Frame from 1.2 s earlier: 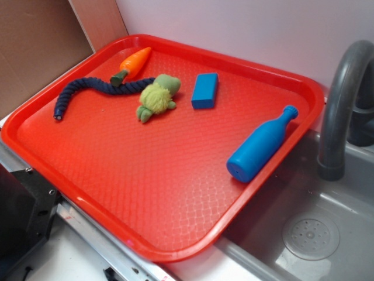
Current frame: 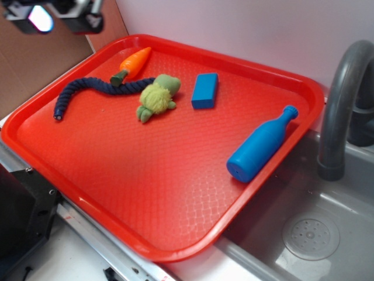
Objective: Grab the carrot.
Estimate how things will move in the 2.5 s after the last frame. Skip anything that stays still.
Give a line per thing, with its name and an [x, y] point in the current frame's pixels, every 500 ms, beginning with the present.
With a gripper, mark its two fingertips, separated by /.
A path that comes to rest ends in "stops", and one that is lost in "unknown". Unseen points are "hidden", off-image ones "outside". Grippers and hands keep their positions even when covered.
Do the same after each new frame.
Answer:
orange toy carrot: [132, 66] [132, 66] [132, 66] [132, 66] [124, 56] [116, 47]
robot's right gripper: [54, 29]/[95, 27] [80, 53]/[118, 53] [94, 59]/[129, 60] [109, 72]/[142, 73] [115, 74]/[135, 75] [105, 40]/[124, 39]

